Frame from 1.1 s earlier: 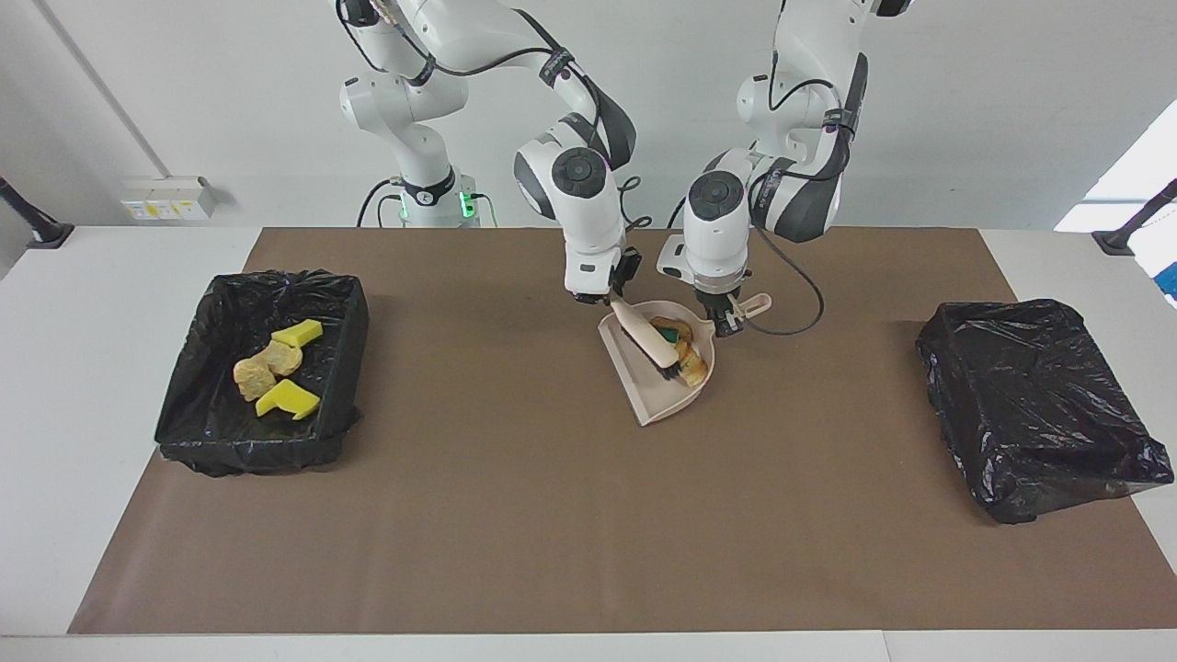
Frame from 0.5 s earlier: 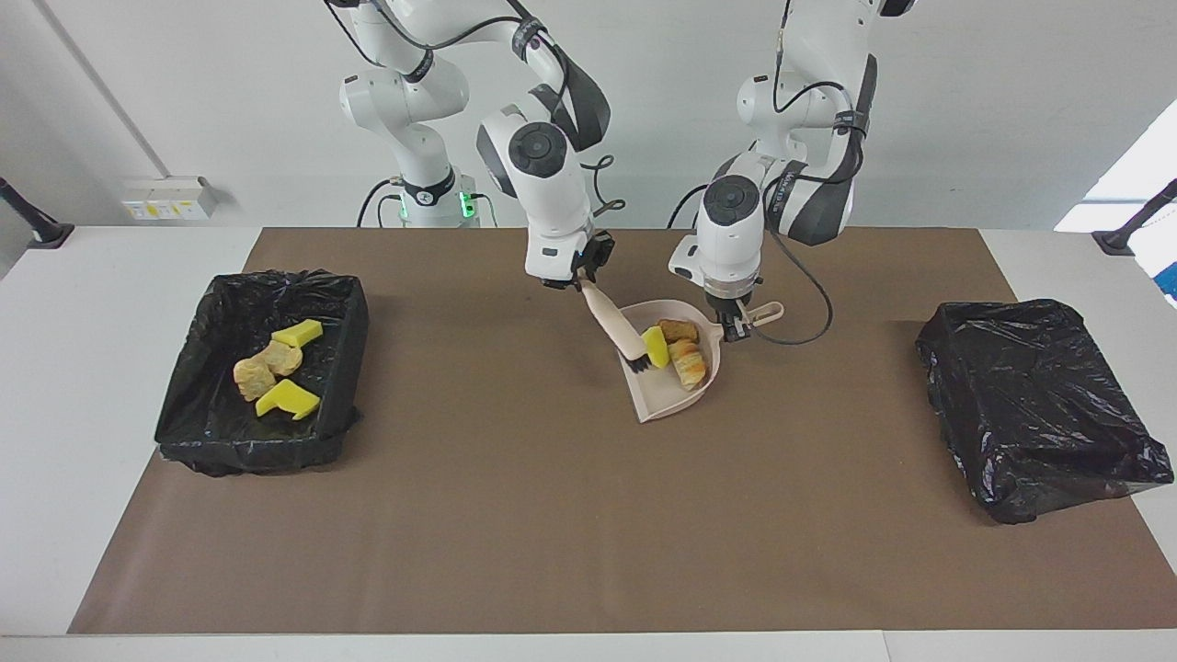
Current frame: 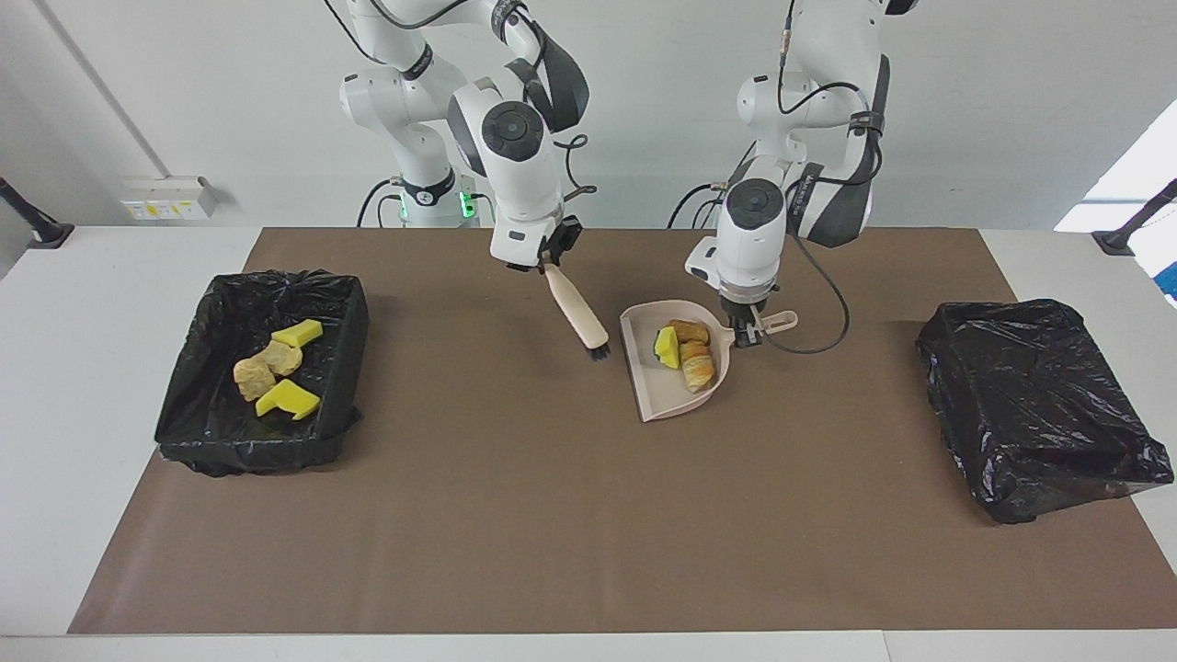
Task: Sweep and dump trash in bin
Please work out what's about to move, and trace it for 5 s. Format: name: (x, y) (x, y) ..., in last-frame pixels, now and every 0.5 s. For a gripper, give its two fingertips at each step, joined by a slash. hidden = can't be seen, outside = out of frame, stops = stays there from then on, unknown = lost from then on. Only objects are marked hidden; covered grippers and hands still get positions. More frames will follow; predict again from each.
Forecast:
beige dustpan: (680, 355) (770, 348) (906, 337) (1049, 334) (1088, 349) (1108, 352) (1138, 352) (1082, 364) (937, 390) (789, 418) (700, 432)
beige hand brush: (574, 303) (559, 300) (602, 287) (643, 282) stops
yellow and green sponge: (666, 346) (732, 357) (885, 346) (1033, 342) (1037, 363) (1009, 376) (991, 382) stops
brown bread roll: (688, 333) (776, 324) (903, 310) (1044, 308) (1045, 324) (1005, 331) (1010, 330) hidden (1015, 329) stops
striped croissant: (697, 364) (789, 359) (929, 345) (1080, 342) (1080, 364) (1038, 377) (1019, 381) hidden (1015, 381) stops
robot's left gripper: (736, 331)/(741, 344) (834, 323)/(841, 338) (956, 304)/(968, 318) (1122, 294)/(1139, 308) outside outside outside outside (1003, 335)/(1017, 350) (822, 354)/(838, 365) (704, 366)/(721, 370)
robot's right gripper: (541, 270)/(553, 264) (536, 259)/(549, 255) (585, 251)/(598, 250) (633, 252)/(645, 251) (638, 253)/(650, 253) (635, 253)/(647, 253) (603, 246)/(649, 246) (552, 243)/(605, 237) (464, 261)/(522, 248) (361, 268)/(425, 262) (263, 260)/(327, 265)

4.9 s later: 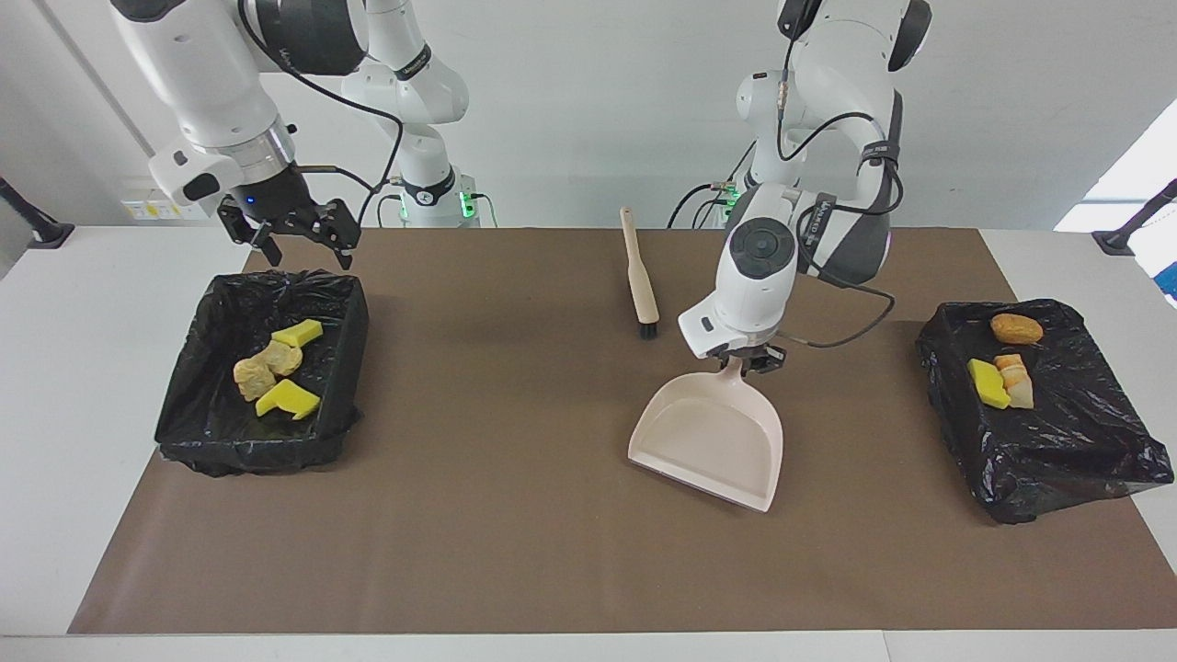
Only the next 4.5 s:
beige dustpan: (710, 430) (666, 439) (650, 444) stops
robot's left gripper: (724, 366)/(741, 371) (648, 379)/(665, 379) (635, 389)/(651, 389) (631, 384)/(674, 385) (734, 347)/(796, 357) (856, 271)/(920, 278) (901, 243)/(968, 252) (905, 239)/(973, 250) (915, 237)/(983, 247) (922, 232)/(991, 242)
robot's right gripper: (279, 262)/(344, 265) (240, 254)/(305, 259) (245, 254)/(311, 258) (250, 250)/(315, 253) stops

